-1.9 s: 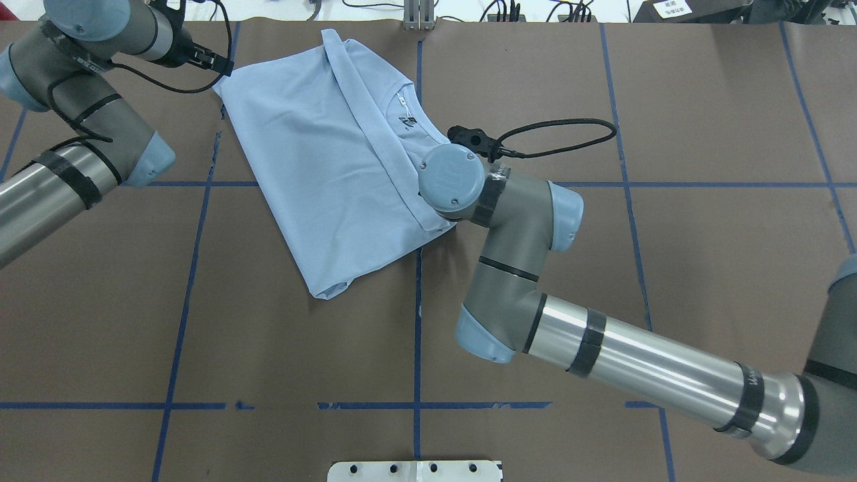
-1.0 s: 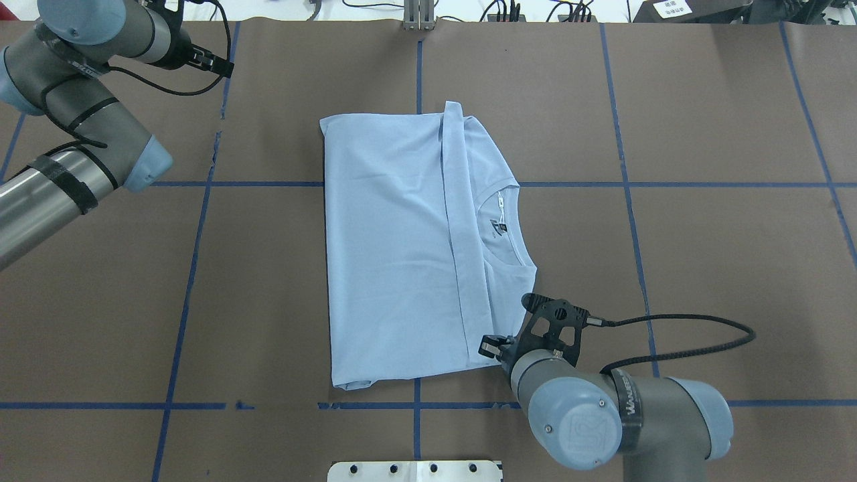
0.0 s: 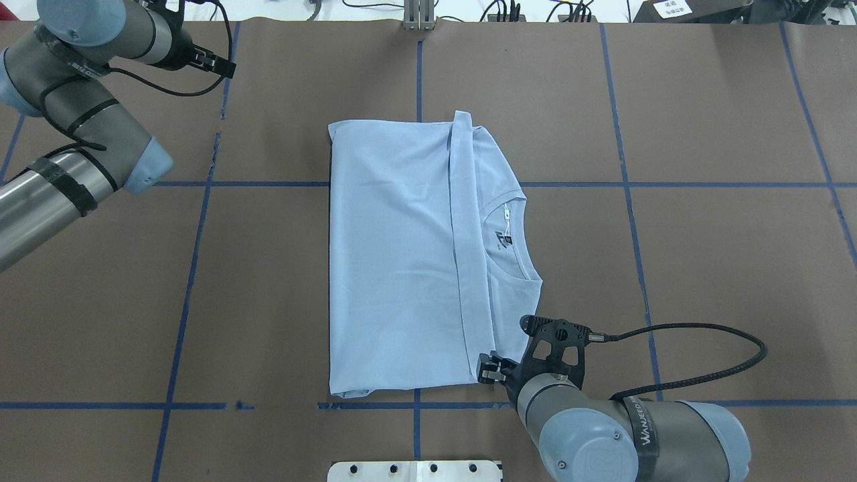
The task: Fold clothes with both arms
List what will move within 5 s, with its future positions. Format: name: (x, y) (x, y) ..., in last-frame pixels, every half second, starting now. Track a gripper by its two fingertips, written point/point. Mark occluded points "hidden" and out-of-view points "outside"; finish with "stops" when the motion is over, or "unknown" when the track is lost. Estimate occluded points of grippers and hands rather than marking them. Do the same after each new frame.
robot's left gripper: (187, 54)/(230, 72) (186, 56)/(230, 74) (185, 59)/(229, 77) (184, 61)/(228, 78) (184, 61)/(228, 78) (186, 62)/(230, 80) (193, 69)/(236, 86) (190, 74)/(234, 90) (190, 74)/(233, 91) (193, 76)/(236, 93) (196, 80)/(239, 96)
robot's right gripper: (487, 368)/(538, 367) (488, 384)/(525, 371) (475, 386)/(504, 371) (476, 379)/(495, 368) (477, 374)/(484, 370) (480, 361)/(481, 360) (508, 353)/(509, 352) (523, 373)/(524, 373) (521, 390)/(530, 391) (500, 366)/(550, 362) (487, 359)/(538, 347)

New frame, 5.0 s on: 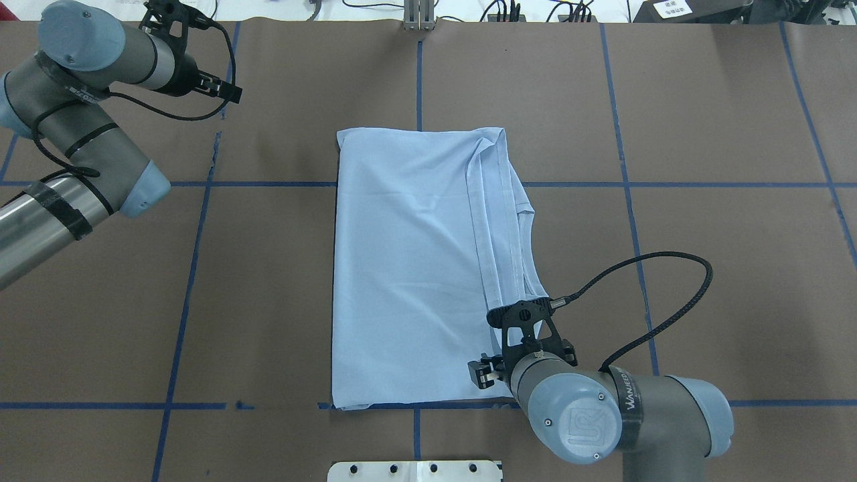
robot's left gripper: (196, 80)/(239, 96) (195, 83)/(237, 99) (193, 86)/(236, 102) (194, 86)/(236, 102) (196, 88)/(238, 105) (197, 90)/(238, 106) (197, 90)/(238, 106) (197, 91)/(238, 107) (198, 89)/(240, 105) (225, 117)/(267, 126) (277, 238)/(320, 238)
robot's right gripper: (487, 359)/(538, 346) (496, 359)/(545, 344) (509, 350)/(558, 335) (537, 335)/(587, 320) (542, 311)/(592, 297) (492, 285)/(541, 272) (495, 286)/(543, 274) (508, 283)/(556, 269) (534, 265)/(582, 249) (531, 257)/(582, 250) (535, 274)/(584, 284)

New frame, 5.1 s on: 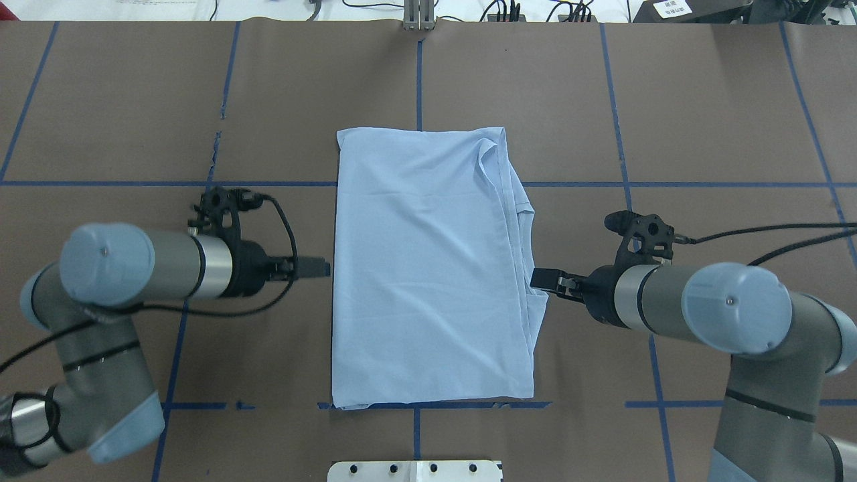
robot's left gripper: (284, 268)/(327, 267) (300, 371)/(344, 361) (329, 397)/(359, 388) (335, 401)/(365, 392) (341, 400)/(367, 393) (356, 396)/(358, 395) (360, 396)/(361, 395) stops
robot's right gripper: (535, 281)/(583, 295) (526, 304)/(571, 328) (526, 307)/(570, 331) (526, 308)/(570, 332) (526, 308)/(570, 332) (519, 311)/(563, 337) (490, 332)/(531, 364) (493, 355)/(532, 387) (494, 363)/(533, 393) (492, 365)/(527, 393) (496, 370)/(516, 387)

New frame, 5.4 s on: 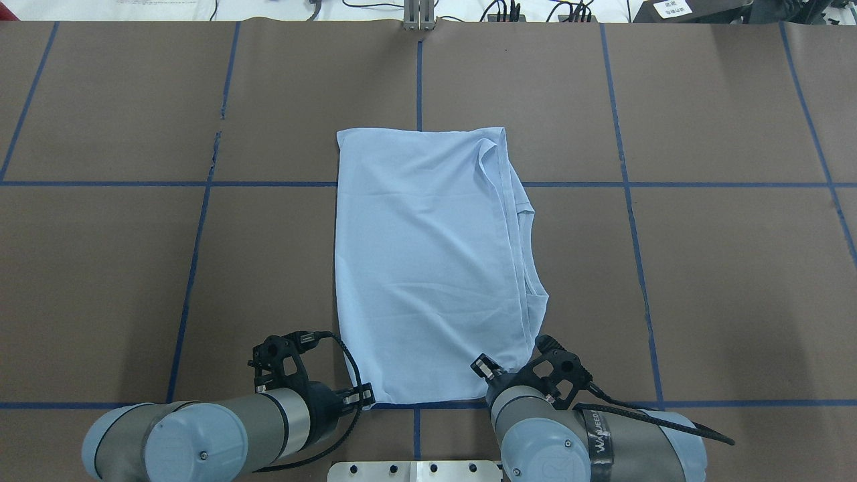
light blue T-shirt: (434, 268) (431, 276) (427, 293) (419, 310) (420, 276) (422, 268) (422, 266) stops
robot's left gripper: (366, 394)/(367, 393) (366, 392)/(367, 392) (341, 407)/(343, 406) (333, 385)/(335, 385) (335, 276)/(337, 276) (336, 228)/(338, 228) (337, 220)/(339, 219) (339, 219)/(340, 218) (310, 193)/(344, 193) (282, 168)/(331, 172) (282, 168)/(330, 170)
robot's right gripper: (498, 373)/(501, 375) (492, 360)/(494, 363) (505, 368)/(508, 371) (503, 356)/(506, 358) (488, 270)/(491, 273) (475, 224)/(478, 226) (470, 212)/(472, 214) (474, 208)/(476, 210) (462, 190)/(488, 207) (421, 238)/(470, 248) (435, 235)/(483, 237)

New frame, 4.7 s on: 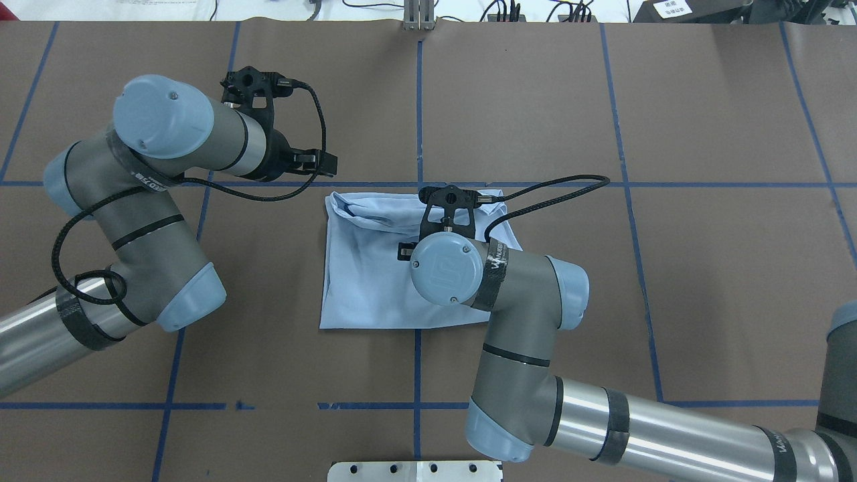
robot's left gripper: (282, 168)/(331, 171) (282, 168)/(330, 171) (282, 173)/(331, 176) (315, 228)/(362, 231) (326, 231)/(372, 234) (307, 181)/(352, 181) (283, 134)/(328, 135) (259, 131)/(307, 138) (129, 116)/(180, 136) outside/(35, 155) outside
robot's right gripper: (421, 248)/(470, 253) (449, 212)/(496, 214) (489, 126)/(535, 133) (498, 98)/(544, 108) (498, 97)/(544, 107) (501, 98)/(547, 108) (501, 104)/(547, 114) (554, 103)/(603, 106) (739, 101)/(792, 90) outside outside

